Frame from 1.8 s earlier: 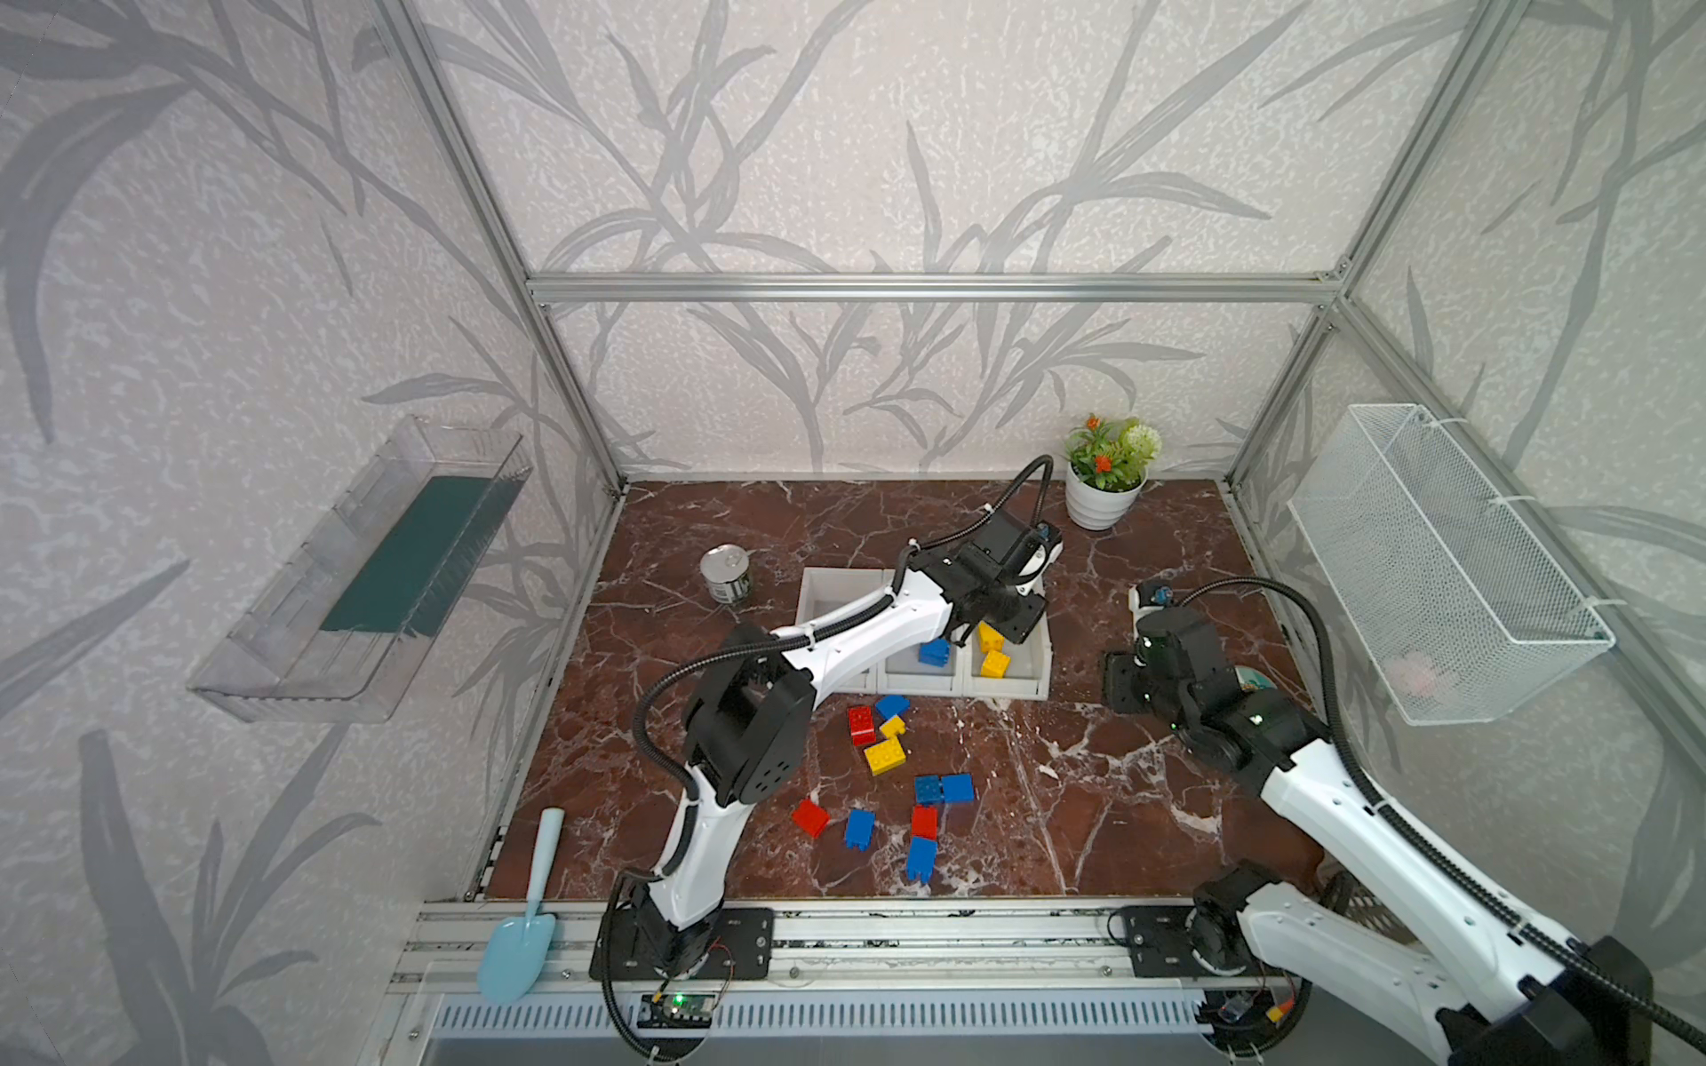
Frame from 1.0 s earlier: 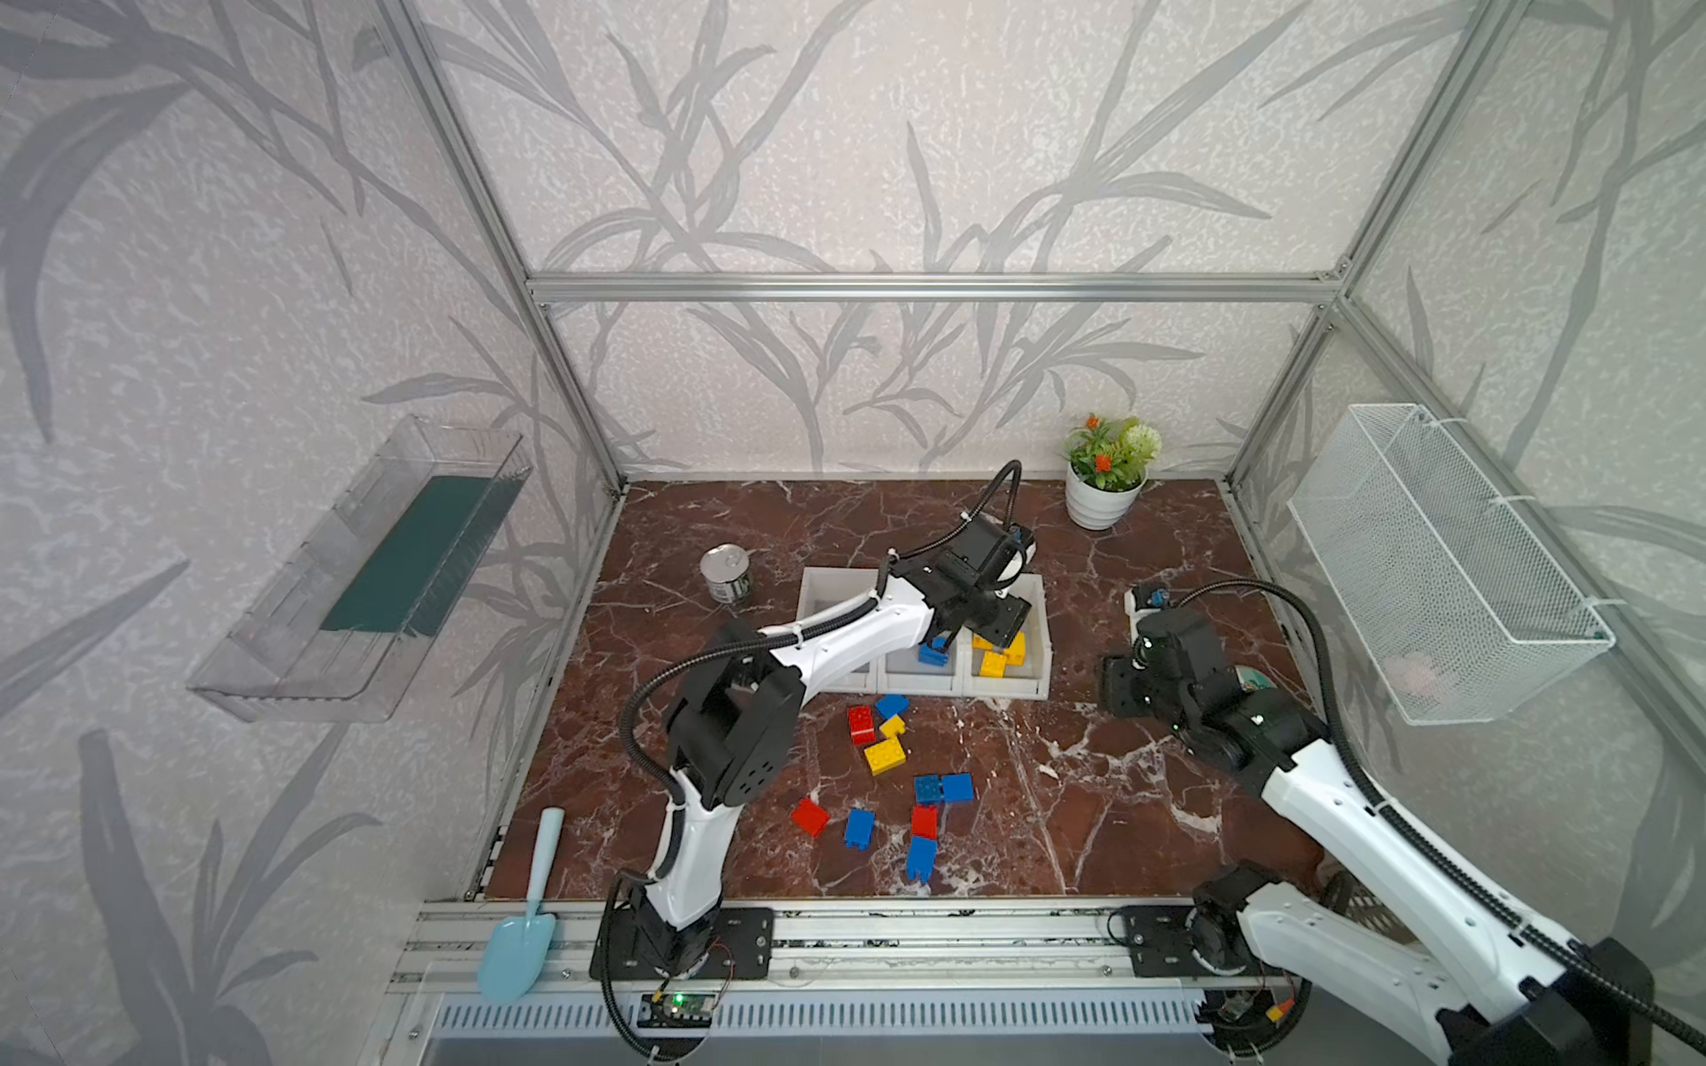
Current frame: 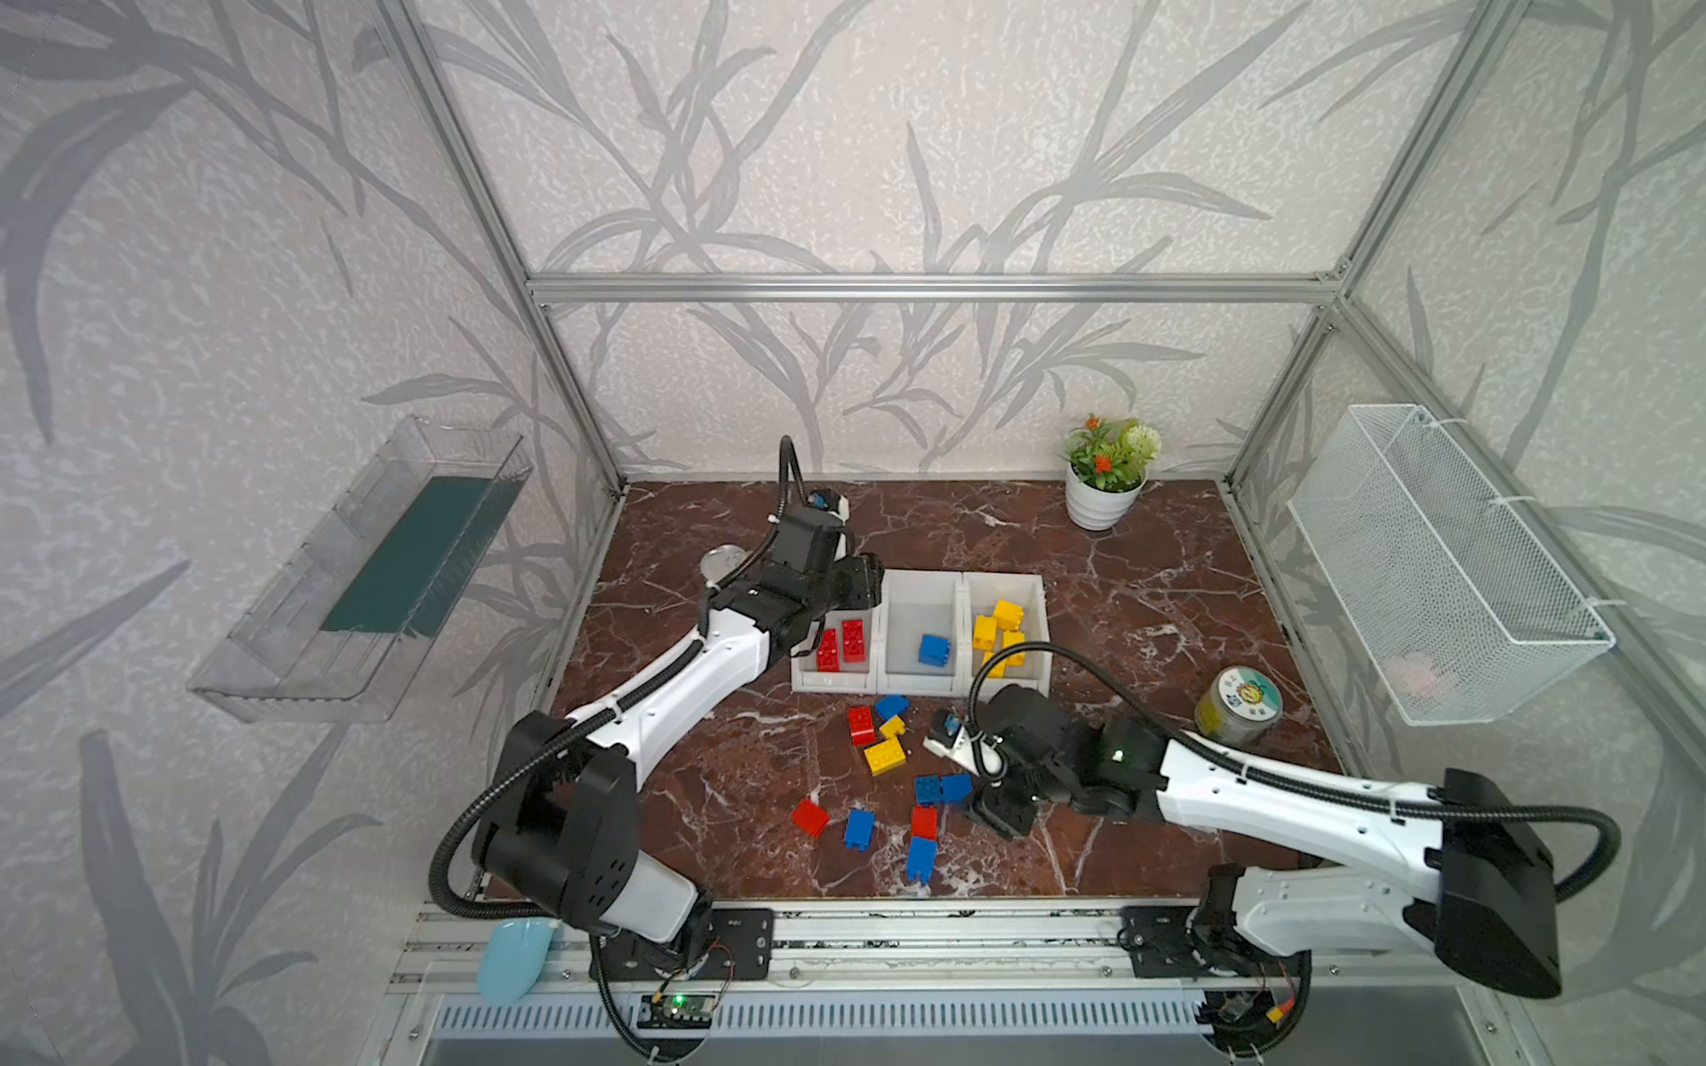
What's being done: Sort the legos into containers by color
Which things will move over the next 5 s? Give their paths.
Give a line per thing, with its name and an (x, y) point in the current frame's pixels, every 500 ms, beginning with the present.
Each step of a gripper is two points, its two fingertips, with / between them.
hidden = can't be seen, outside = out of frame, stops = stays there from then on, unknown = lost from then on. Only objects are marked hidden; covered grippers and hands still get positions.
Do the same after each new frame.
blue lego brick: (920, 858) (920, 858) hidden hidden hidden hidden hidden (907, 634) stops
robot's left gripper: (847, 571)/(885, 569) (826, 586)/(865, 580) (822, 593)/(861, 587) (820, 591)/(858, 584) (812, 589)/(851, 582) (795, 593)/(834, 584) (791, 608)/(830, 598) (794, 611)/(833, 600) (801, 615)/(838, 606) (817, 632)/(855, 626) (877, 693)/(913, 699)
robot's right gripper: (959, 813)/(977, 766) (914, 874)/(924, 819) (914, 884)/(924, 830) (918, 880)/(925, 838) (910, 867)/(916, 833) (893, 675)/(906, 646) (897, 631)/(912, 609) (900, 629)/(928, 595) (941, 616)/(977, 584) (974, 632)/(1013, 606) (982, 637)/(1023, 612)

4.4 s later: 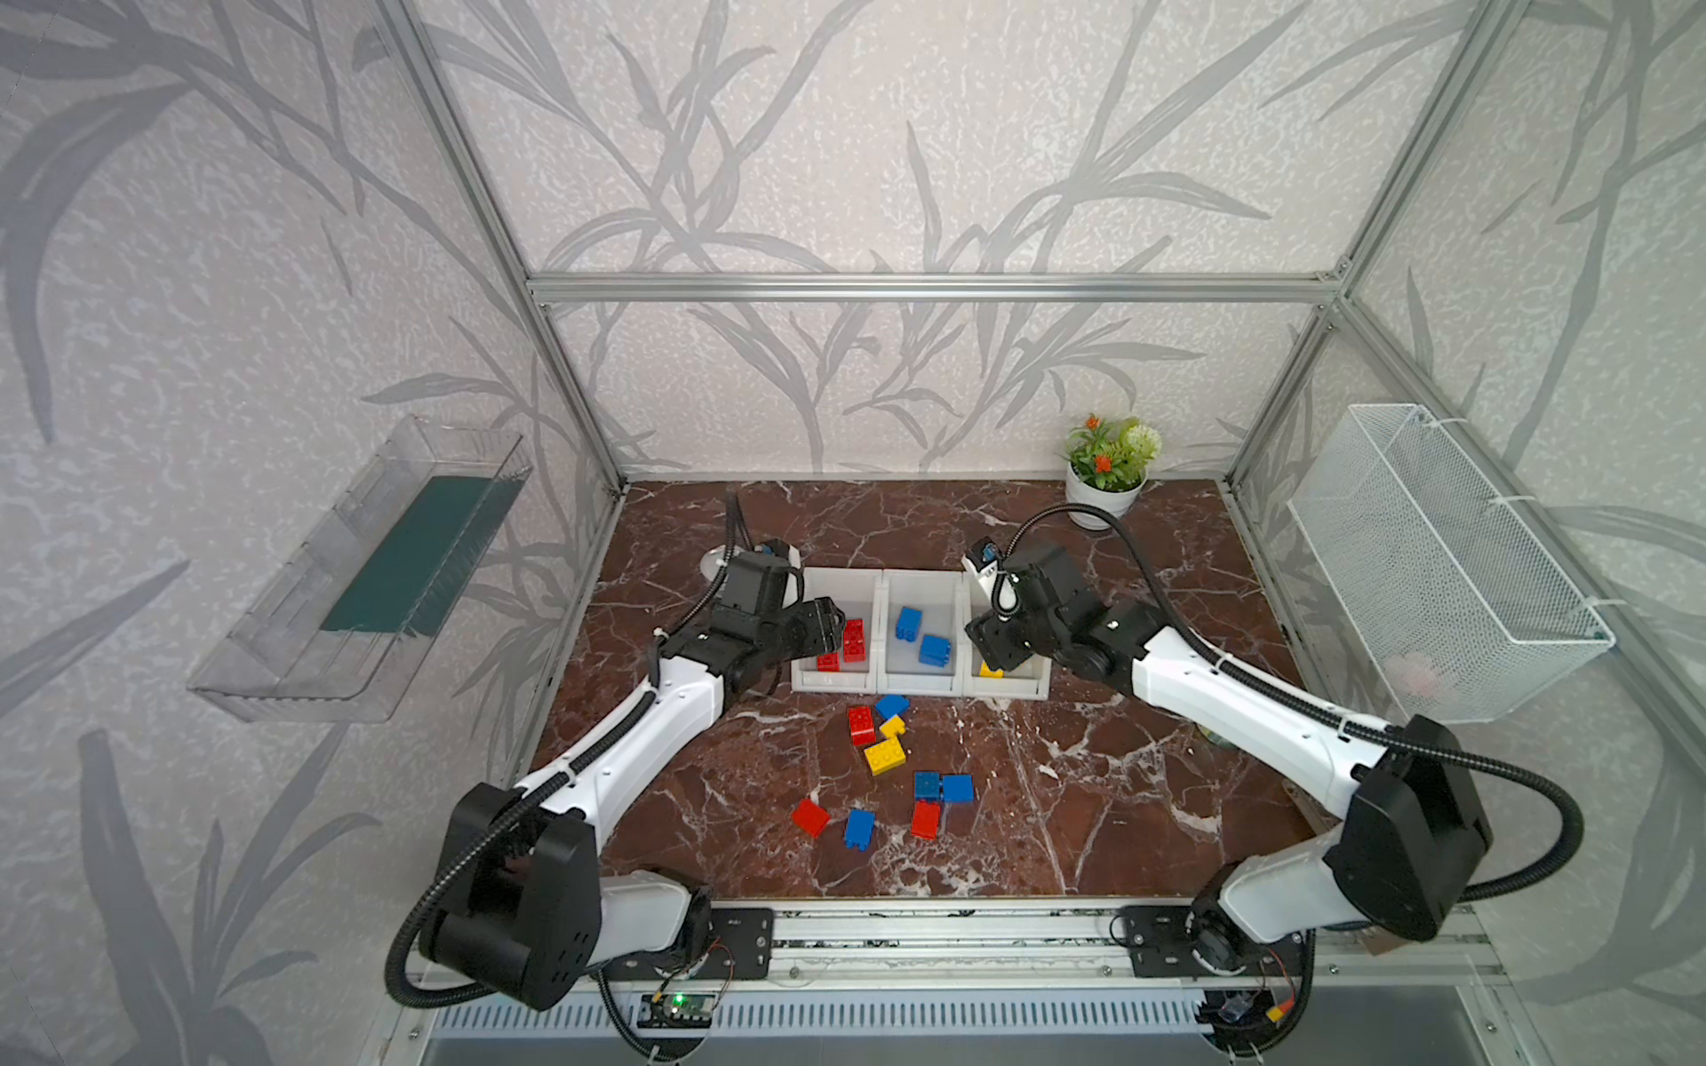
robot's left gripper: (808, 627)/(846, 619) (872, 685)/(909, 690) (892, 717)/(928, 726) (889, 731)/(926, 742) (883, 747)/(919, 759) (882, 752)/(915, 764) (868, 755)/(902, 771) (871, 765)/(894, 778) (905, 728)/(923, 738) (994, 613)/(1011, 622) (999, 609)/(1028, 624)
robot's right gripper: (970, 630)/(1009, 603) (980, 636)/(1021, 611) (982, 637)/(1023, 612) (986, 645)/(1028, 621) (991, 656)/(1032, 633) (996, 665)/(1038, 643) (993, 664)/(1034, 642) (992, 664)/(1033, 643) (1008, 653)/(1048, 634) (1074, 619)/(1119, 610) (1097, 620)/(1145, 614)

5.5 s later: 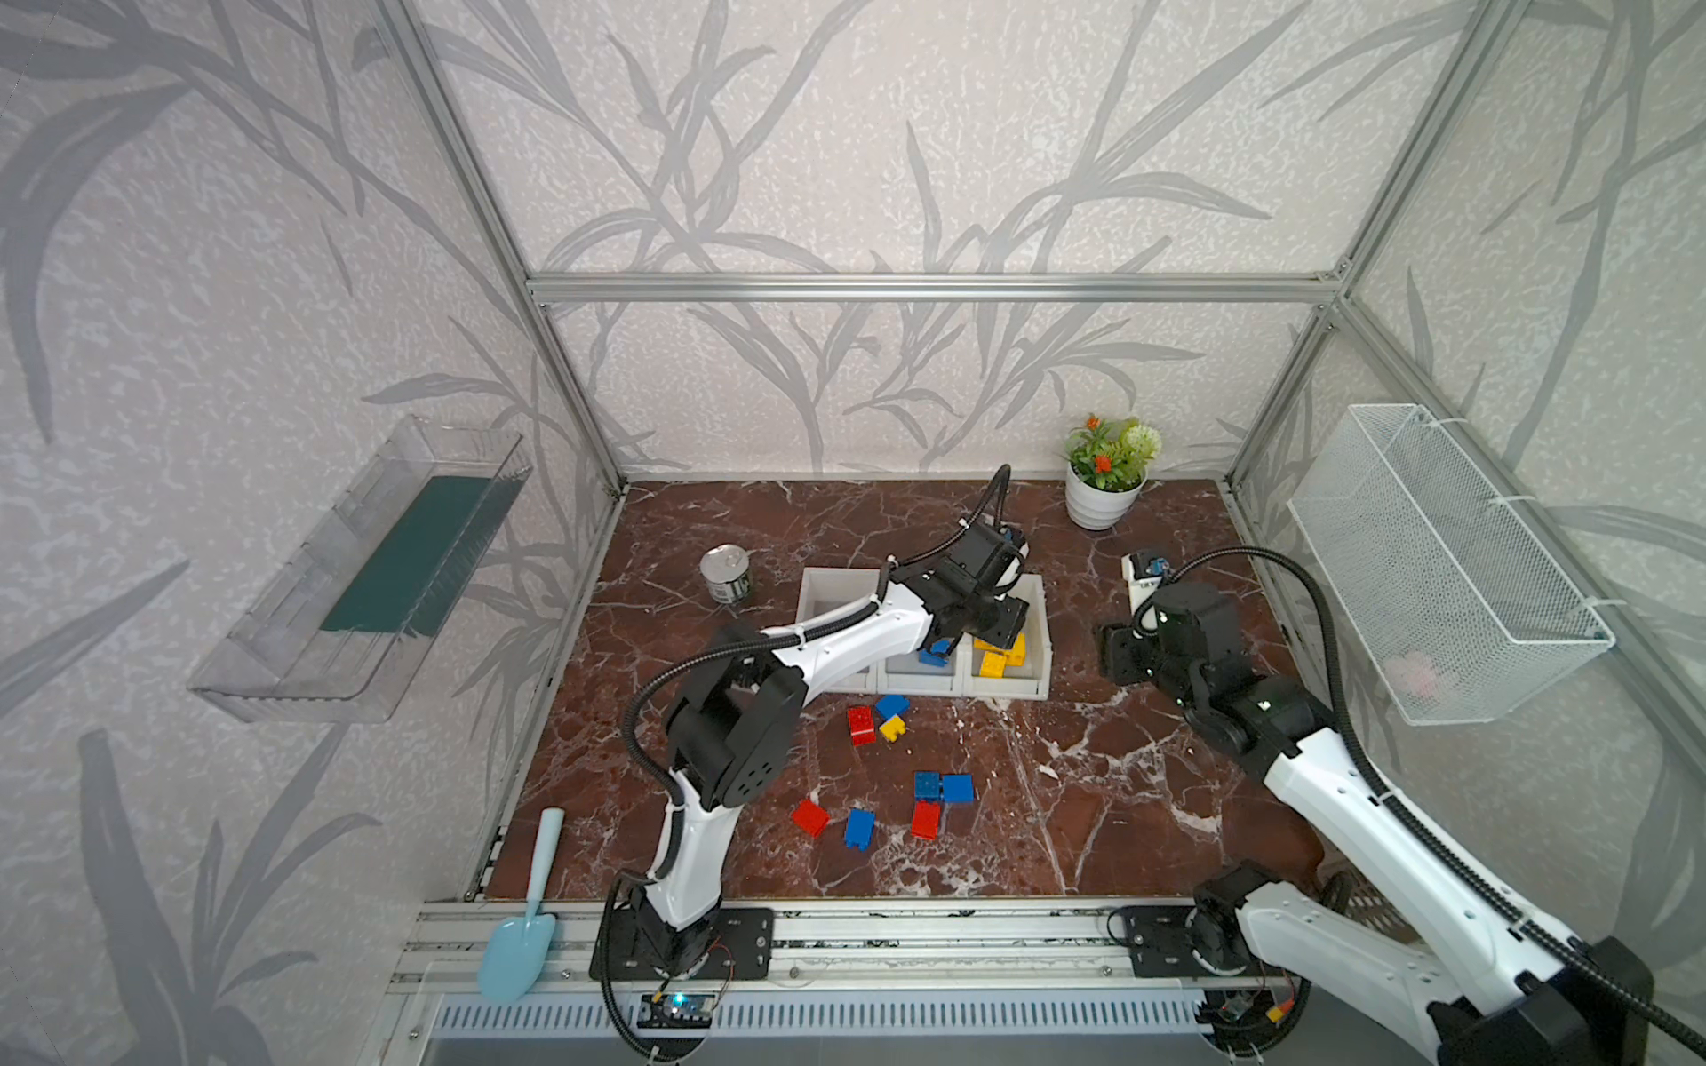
small blue lego brick: (928, 786) (928, 786) (928, 786) (928, 786) (928, 786) hidden hidden hidden hidden hidden (930, 624)
robot's left gripper: (989, 606)/(1021, 621) (957, 592)/(990, 600) (878, 567)/(914, 569) (824, 589)/(861, 587) (816, 599)/(853, 595) (816, 599)/(853, 595) (815, 599)/(853, 595) (806, 597)/(844, 593) (796, 610)/(834, 605) stops
robot's right gripper: (1094, 625)/(1142, 618) (1076, 635)/(1121, 626) (988, 729)/(1021, 701) (925, 800)/(944, 755) (937, 806)/(949, 768) (924, 795)/(934, 765) (920, 793)/(927, 771) (907, 736)/(916, 716) (916, 624)/(928, 608) (923, 623)/(946, 597) (930, 616)/(956, 591)

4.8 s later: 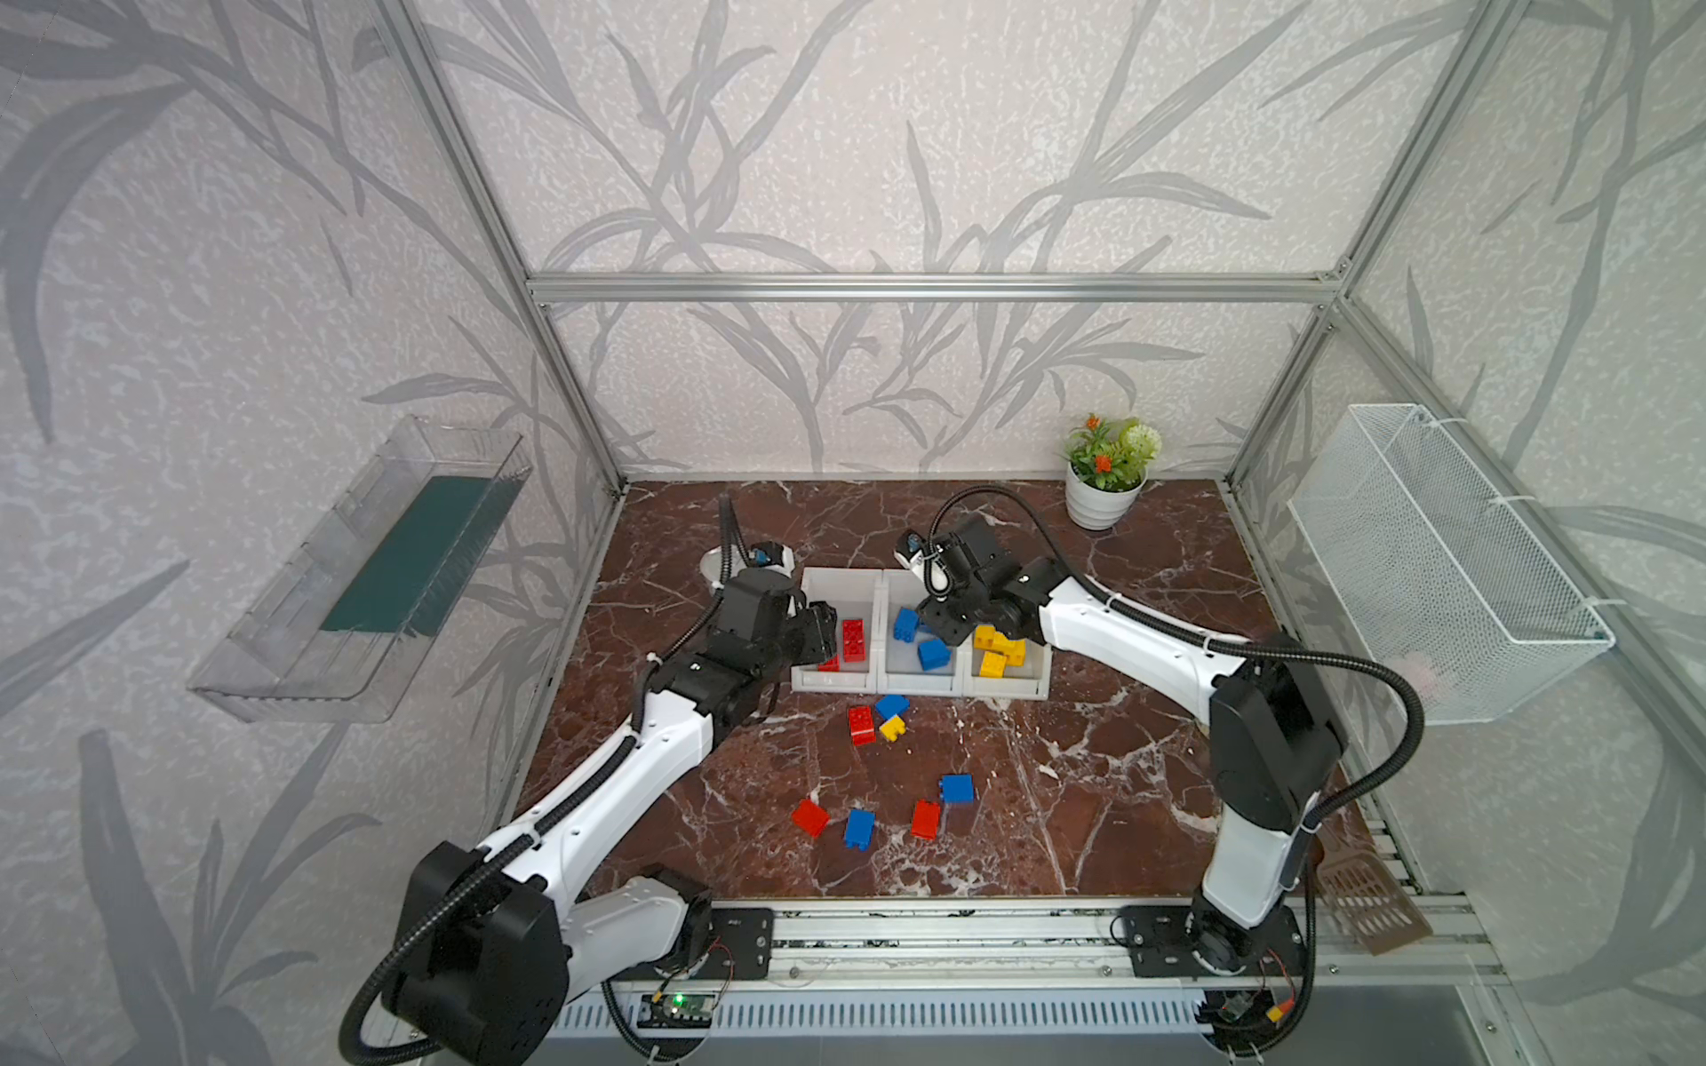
robot's left gripper: (795, 619)/(833, 613) (791, 632)/(830, 626) (801, 664)/(839, 659) (836, 711)/(873, 709) (843, 715)/(875, 714) (841, 714)/(866, 713) (839, 718)/(870, 718) (843, 723)/(863, 723) (836, 658)/(856, 658) (832, 602)/(851, 601) (821, 599)/(852, 598)
robot's right gripper: (925, 614)/(950, 588) (943, 621)/(970, 596) (962, 645)/(991, 622) (978, 649)/(1008, 628) (980, 650)/(1011, 630) (980, 650)/(1011, 630) (980, 650)/(1011, 630) (980, 650)/(1011, 631) (982, 653)/(1013, 634) (991, 647)/(1023, 629) (1000, 647)/(1033, 629)

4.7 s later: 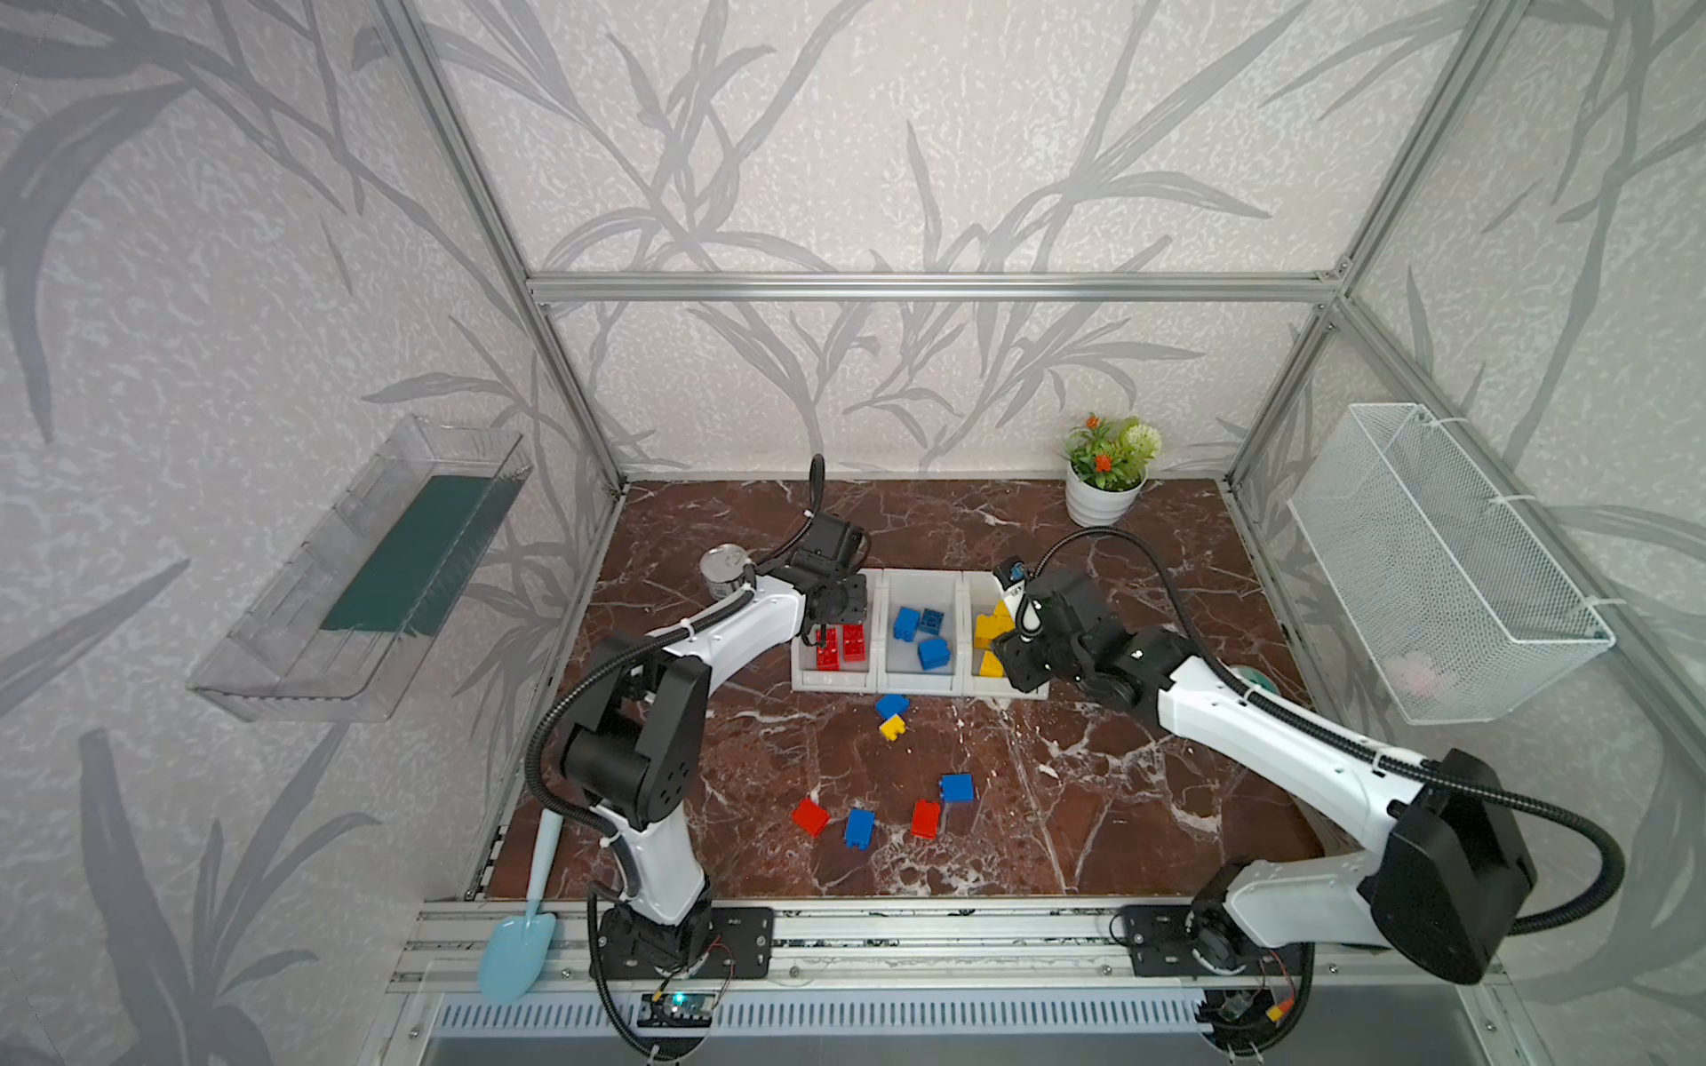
red lego brick: (925, 821) (925, 821) (925, 821) hidden hidden hidden hidden (893, 733) (857, 632) (841, 626) (837, 634)
robot's left gripper: (829, 600)/(852, 599) (819, 599)/(851, 599) (803, 596)/(836, 594) (793, 603)/(827, 599) (791, 607)/(825, 603) (789, 606)/(824, 601) (788, 604)/(822, 599) (773, 609)/(808, 602) (747, 635)/(783, 626) (740, 653)/(777, 643) (742, 656)/(778, 645)
robot's right gripper: (994, 646)/(1027, 628) (1000, 648)/(1034, 630) (972, 713)/(997, 685) (936, 830)/(947, 789) (922, 838)/(931, 797) (923, 842)/(930, 805) (919, 834)/(925, 803) (894, 747)/(901, 717) (863, 635)/(874, 609) (830, 617)/(849, 581) (833, 618)/(855, 583)

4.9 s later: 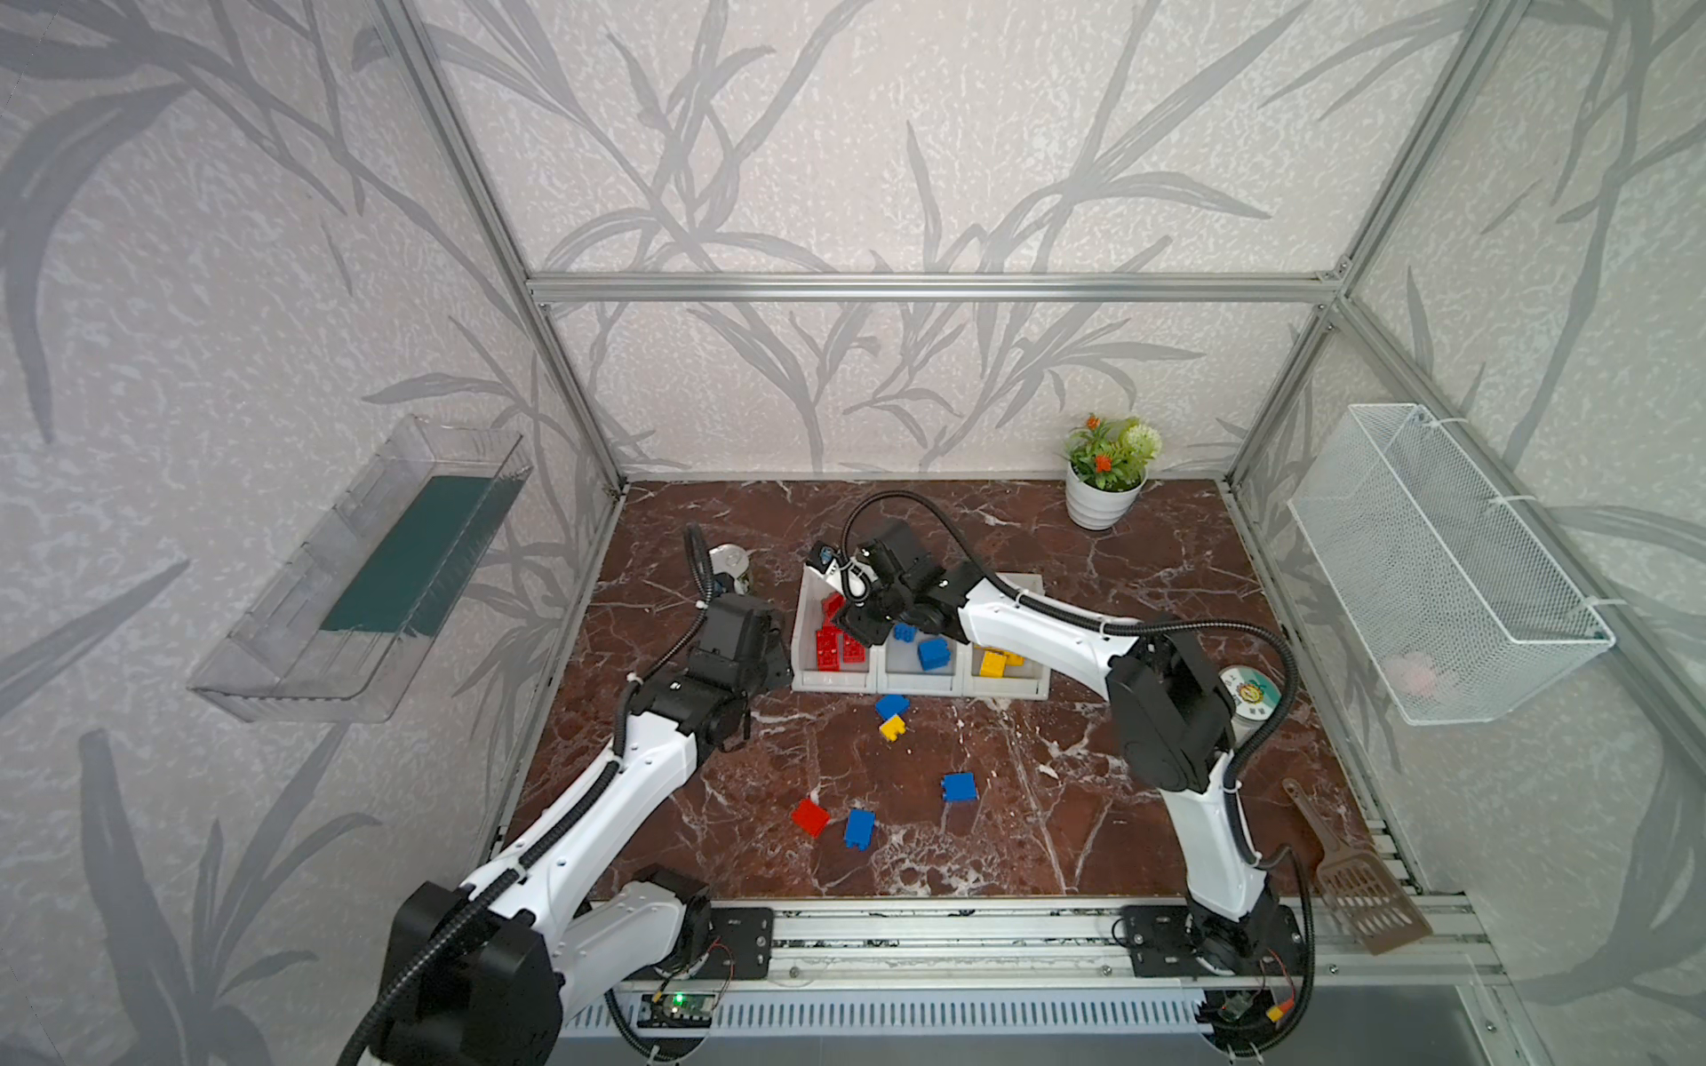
small yellow lego brick: (893, 728) (893, 728) (893, 728) hidden hidden hidden hidden hidden hidden hidden (984, 621)
robot's left gripper: (741, 656)/(778, 645) (759, 661)/(795, 652) (831, 694)/(865, 701) (878, 711)/(905, 722) (885, 725)/(907, 736) (900, 732)/(911, 739) (961, 656)/(973, 663) (1000, 619)/(1012, 626) (984, 595)/(1013, 609) (959, 588)/(991, 600) (892, 578)/(927, 584)
robot's right gripper: (833, 620)/(853, 585) (865, 616)/(889, 582) (975, 636)/(1011, 611) (1010, 649)/(1049, 628) (1011, 648)/(1051, 629) (1015, 652)/(1055, 633) (1047, 642)/(1089, 626) (1073, 644)/(1116, 631) (1073, 649)/(1115, 636) (1048, 674)/(1086, 655) (984, 766)/(1003, 727)

